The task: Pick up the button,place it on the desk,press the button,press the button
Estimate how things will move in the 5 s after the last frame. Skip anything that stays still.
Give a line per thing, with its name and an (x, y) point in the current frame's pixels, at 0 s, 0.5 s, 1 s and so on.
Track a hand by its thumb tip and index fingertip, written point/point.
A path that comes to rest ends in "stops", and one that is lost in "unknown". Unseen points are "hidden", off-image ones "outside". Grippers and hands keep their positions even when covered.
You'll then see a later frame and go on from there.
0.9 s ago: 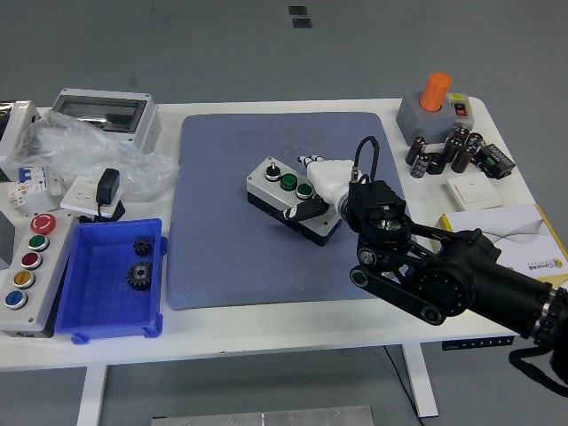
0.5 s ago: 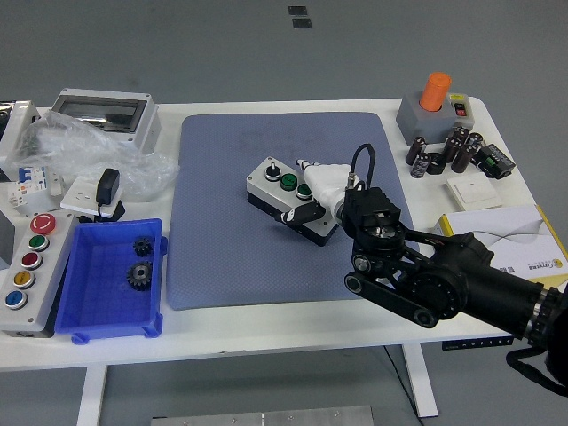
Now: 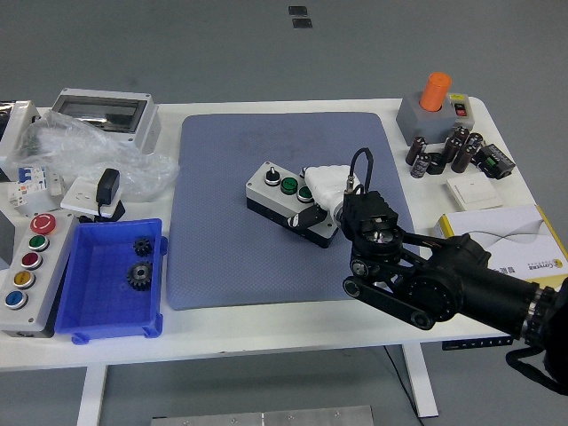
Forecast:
grey four-button control box: (292, 204) (289, 206) (270, 197) (268, 203) (273, 209) (277, 214) (278, 216) (280, 213) stops
white and black robot hand: (290, 222)/(301, 172) (288, 224)/(298, 174) (273, 221)/(272, 165) (276, 228)/(263, 172) (281, 233)/(267, 179) (285, 237)/(270, 185) (286, 239)/(270, 187) (287, 235)/(267, 182) (281, 232)/(257, 171) (259, 234)/(241, 160) (255, 226)/(241, 154)

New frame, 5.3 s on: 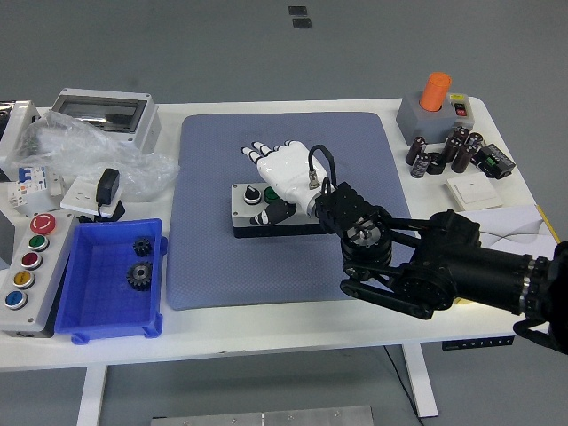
white and black robot hand: (252, 221)/(241, 150) (277, 200)/(272, 124) (328, 212)/(316, 147) (336, 218)/(318, 172) (337, 222)/(314, 190) (331, 233)/(307, 197) (338, 201)/(315, 156) (383, 163)/(378, 108) (488, 102)/(482, 69) (536, 79)/(495, 71) (528, 88)/(447, 82)

